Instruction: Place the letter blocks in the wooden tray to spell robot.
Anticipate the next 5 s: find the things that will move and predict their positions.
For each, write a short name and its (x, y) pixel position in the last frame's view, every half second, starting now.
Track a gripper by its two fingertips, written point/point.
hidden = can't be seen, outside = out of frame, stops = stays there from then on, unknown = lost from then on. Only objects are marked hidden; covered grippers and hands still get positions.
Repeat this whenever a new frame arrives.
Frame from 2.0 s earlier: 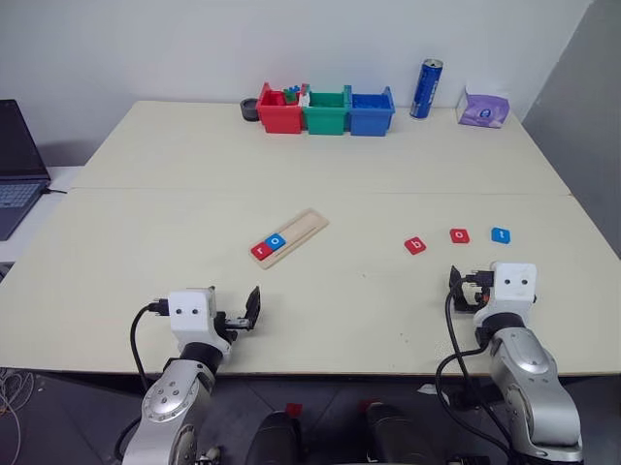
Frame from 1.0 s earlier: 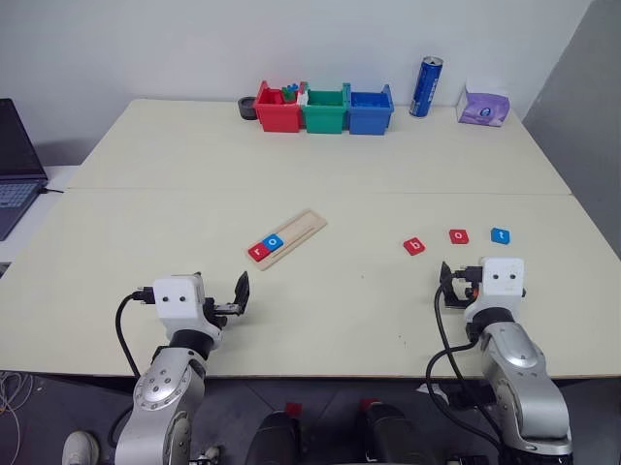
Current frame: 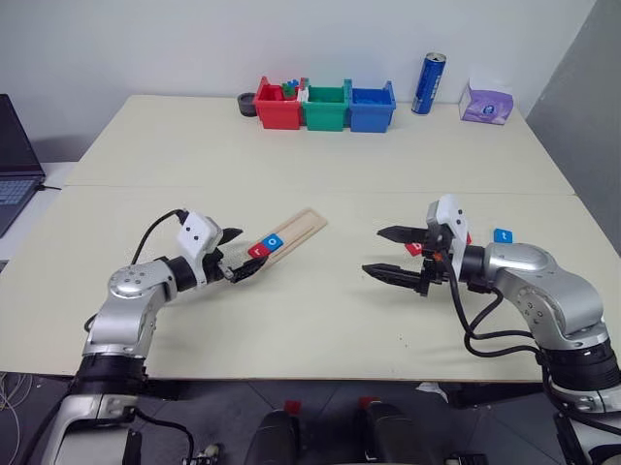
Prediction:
wooden tray: (286, 238) (286, 238) (286, 238) (288, 236) (321, 286) stops
red letter r block: (258, 252) (257, 252) (257, 252) (258, 249) (284, 284) (284, 280) (286, 281) (287, 282) (287, 282) hidden hidden
blue letter o block: (272, 242) (271, 243) (271, 243) (274, 240) (304, 283) stops
left gripper: (244, 231)/(269, 256) (256, 232)/(278, 256) (258, 236)/(280, 261) (260, 236)/(279, 259) (295, 269)/(297, 305) (297, 266)/(296, 301) (302, 268)/(299, 306) (302, 260)/(298, 299) (302, 231)/(307, 272) (339, 238)/(358, 276) (343, 239)/(364, 280)
right gripper: (362, 267)/(376, 232) (361, 263)/(378, 229) (361, 260)/(379, 228) (361, 259)/(379, 226) (370, 287)/(382, 248) (370, 296)/(381, 255) (368, 294)/(380, 252) (368, 289)/(382, 249) (378, 270)/(400, 240) (402, 252)/(439, 240) (395, 250)/(433, 237)

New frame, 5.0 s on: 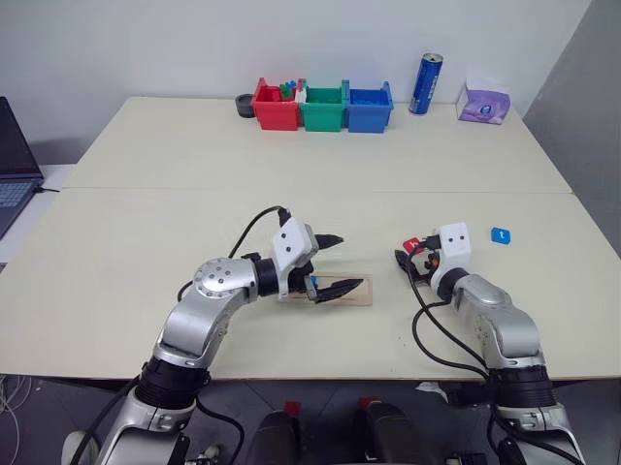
red letter b block: (414, 246) (411, 244) (417, 295) (417, 297) (416, 299) (417, 298) (419, 298) (405, 292) (347, 271) (336, 277) (326, 282)
left gripper: (343, 239)/(364, 280) (346, 241)/(366, 283) (337, 259)/(354, 300) (342, 258)/(359, 300) (346, 258)/(363, 300) (353, 264)/(366, 309) (355, 270)/(366, 317) (337, 272)/(346, 320) (273, 262)/(281, 308) stops
right gripper: (395, 250)/(433, 237) (404, 250)/(422, 242) (409, 299)/(428, 293) (405, 301)/(423, 280) (401, 303)/(418, 268) (408, 307)/(418, 276) (408, 307)/(413, 284) (393, 302)/(395, 283) (335, 281)/(338, 261) (324, 286)/(327, 268) (313, 291)/(317, 272)

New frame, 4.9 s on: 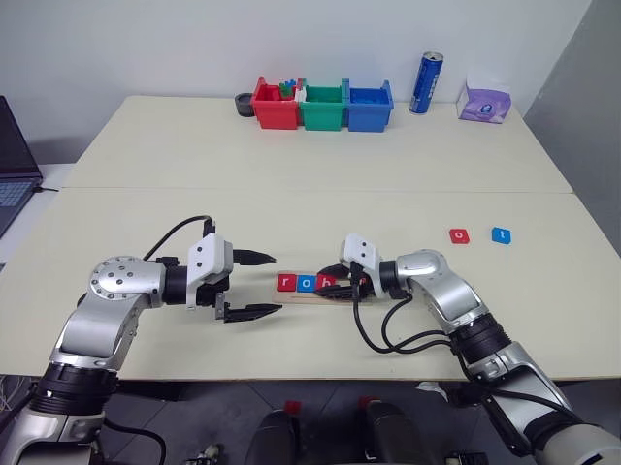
left gripper: (277, 261)/(283, 306) (276, 260)/(282, 305) (274, 257)/(280, 302) (274, 258)/(280, 304) (276, 259)/(281, 304) (278, 259)/(283, 305) (278, 260)/(283, 305) (278, 261)/(283, 307) (323, 242)/(337, 288) (376, 218)/(400, 255) (380, 219)/(403, 256)
right gripper: (313, 292)/(317, 272) (311, 290)/(315, 271) (312, 290)/(316, 271) (314, 294)/(318, 271) (320, 298)/(325, 268) (337, 289)/(339, 276) (334, 288)/(335, 284) (332, 289)/(333, 286) (390, 248)/(400, 232) (444, 229)/(481, 226) (444, 233)/(477, 231)

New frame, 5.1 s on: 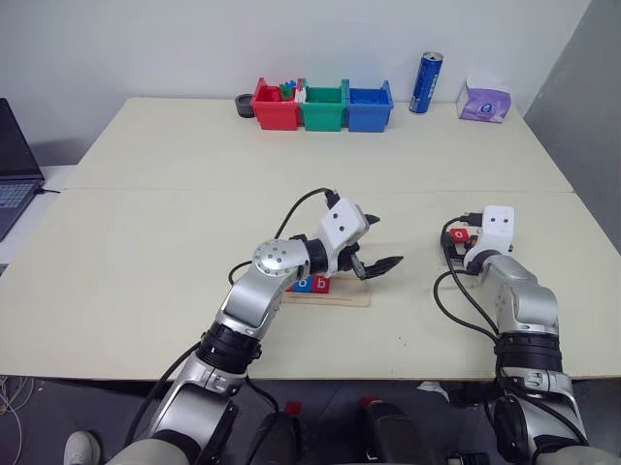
red letter o block: (459, 235) (459, 237) (421, 292) (418, 295) (421, 298) (419, 297) (418, 295) (404, 289) (355, 281) (347, 281) (339, 282)
left gripper: (380, 219)/(404, 257) (382, 223)/(405, 261) (357, 261)/(373, 306) (357, 259)/(372, 305) (352, 259)/(364, 305) (361, 267)/(367, 315) (368, 269)/(370, 318) (354, 268)/(356, 317) (301, 261)/(304, 308) (299, 261)/(303, 307) (296, 261)/(302, 306)
right gripper: (443, 233)/(476, 232) (449, 238)/(470, 237) (410, 293)/(432, 291) (402, 292)/(433, 285) (402, 284)/(426, 258) (409, 301)/(422, 266) (411, 313)/(417, 280) (400, 300)/(404, 281) (351, 292)/(355, 271) (343, 292)/(347, 272) (335, 293)/(339, 272)

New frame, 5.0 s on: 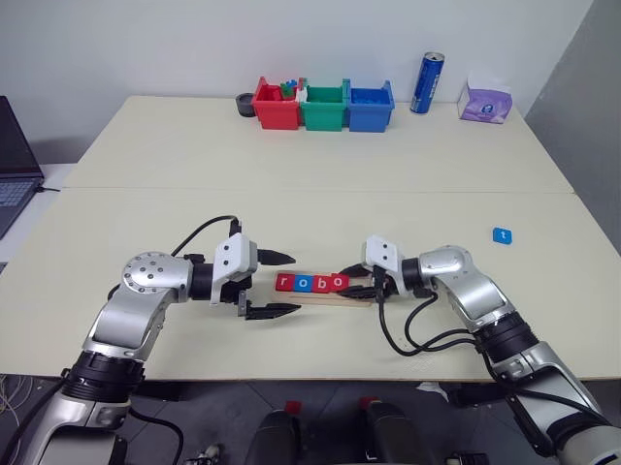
blue letter t block: (502, 235) hidden hidden hidden (502, 234) (504, 234) (497, 233) (462, 259) (426, 284) (414, 295) (414, 295)
left gripper: (296, 261)/(302, 306) (305, 253)/(312, 299) (316, 244)/(326, 290) (346, 232)/(360, 279) (407, 222)/(427, 266) (400, 229)/(420, 272) (403, 233)/(421, 277) (380, 250)/(394, 297) (357, 267)/(367, 317) (346, 272)/(355, 322) (345, 270)/(353, 320)
right gripper: (335, 293)/(339, 272) (350, 278)/(359, 255) (370, 259)/(385, 233) (413, 225)/(443, 202) (483, 229)/(520, 228) (488, 229)/(515, 234) (486, 232)/(507, 235) (447, 242)/(475, 241) (407, 251)/(442, 246) (396, 262)/(423, 244) (412, 310)/(417, 271)

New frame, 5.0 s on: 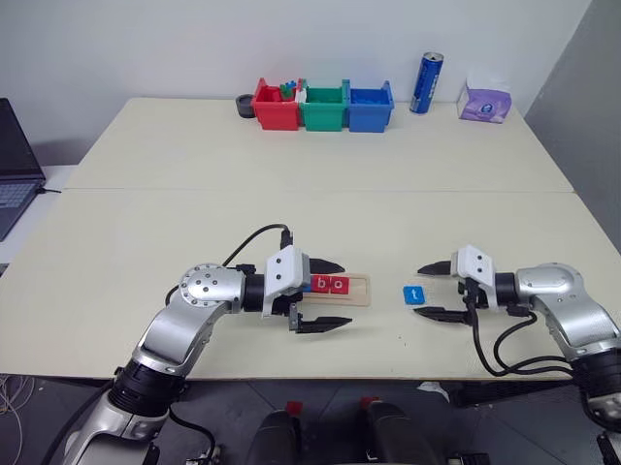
blue letter t block: (414, 295) (414, 295) (399, 286) (376, 281) (367, 283) (362, 284) stops
left gripper: (345, 270)/(353, 320) (350, 269)/(357, 320) (336, 264)/(343, 312) (314, 257)/(320, 304) stops
right gripper: (412, 310)/(417, 271) (410, 306)/(413, 282) (397, 296)/(399, 276) (374, 291)/(376, 271) (365, 293)/(367, 273) (359, 295)/(361, 272) (359, 304)/(361, 269) (373, 286)/(376, 258) (372, 281)/(373, 274) (366, 283)/(367, 280) (363, 284)/(363, 281)

